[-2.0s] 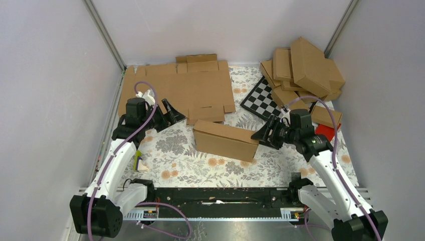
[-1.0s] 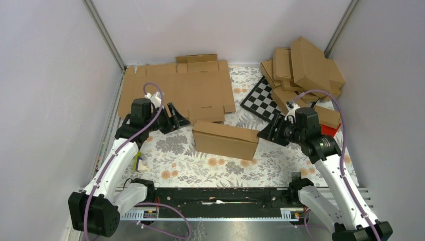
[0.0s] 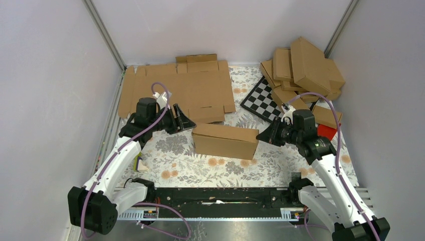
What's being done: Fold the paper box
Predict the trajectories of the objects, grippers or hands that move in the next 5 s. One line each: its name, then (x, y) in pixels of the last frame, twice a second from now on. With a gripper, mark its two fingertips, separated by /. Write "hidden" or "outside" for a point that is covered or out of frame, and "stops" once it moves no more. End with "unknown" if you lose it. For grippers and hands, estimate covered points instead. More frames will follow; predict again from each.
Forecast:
robot's right gripper: (257, 137)/(258, 138) (256, 137)/(259, 138) (256, 137)/(258, 137) (256, 137)/(258, 137) (256, 137)/(261, 138) (256, 140)/(262, 142) (253, 137)/(264, 140) (255, 135)/(269, 137) (256, 136)/(265, 139) (258, 137)/(262, 138) (257, 138)/(259, 138)

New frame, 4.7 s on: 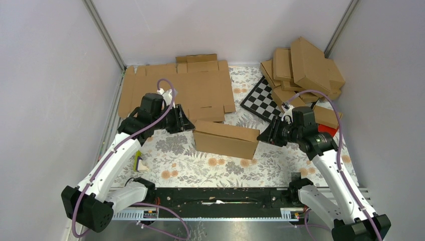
robot's left gripper: (191, 128)/(194, 127) (192, 127)/(195, 127) (194, 127)/(195, 127) (194, 129)/(195, 128) (188, 130)/(195, 129) (190, 134)/(195, 131) (194, 135)/(195, 133) (191, 131)/(196, 127) (192, 127)/(193, 126) (193, 126)/(193, 126) (187, 121)/(197, 117)
robot's right gripper: (257, 138)/(262, 139) (258, 137)/(258, 137) (257, 137)/(258, 137) (257, 137)/(258, 137) (257, 137)/(258, 137) (257, 137)/(257, 137) (257, 137)/(257, 137) (254, 136)/(259, 138) (255, 136)/(258, 137) (256, 136)/(257, 136) (256, 126)/(273, 122)

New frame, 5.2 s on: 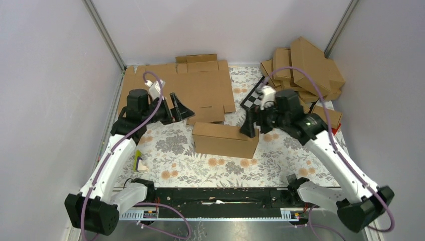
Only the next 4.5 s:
brown cardboard box: (225, 140) (225, 140) (226, 138) (243, 109) (300, 46) (335, 52) (332, 65) stops
robot's left gripper: (182, 116)/(194, 113) (171, 114)/(186, 113) (173, 114)/(187, 113) (173, 114)/(188, 113) (177, 116)/(190, 114) (180, 113)/(192, 111) (181, 113)/(194, 111) (188, 119)/(204, 121) (150, 115)/(167, 111) (147, 119)/(164, 116)
robot's right gripper: (240, 130)/(255, 123) (221, 128)/(230, 113) (220, 142)/(225, 131) (233, 116)/(241, 103) (294, 55)/(310, 50) (313, 44)/(332, 39) (296, 46)/(318, 44) (268, 105)/(288, 105) (277, 122)/(295, 124) (281, 117)/(298, 120)

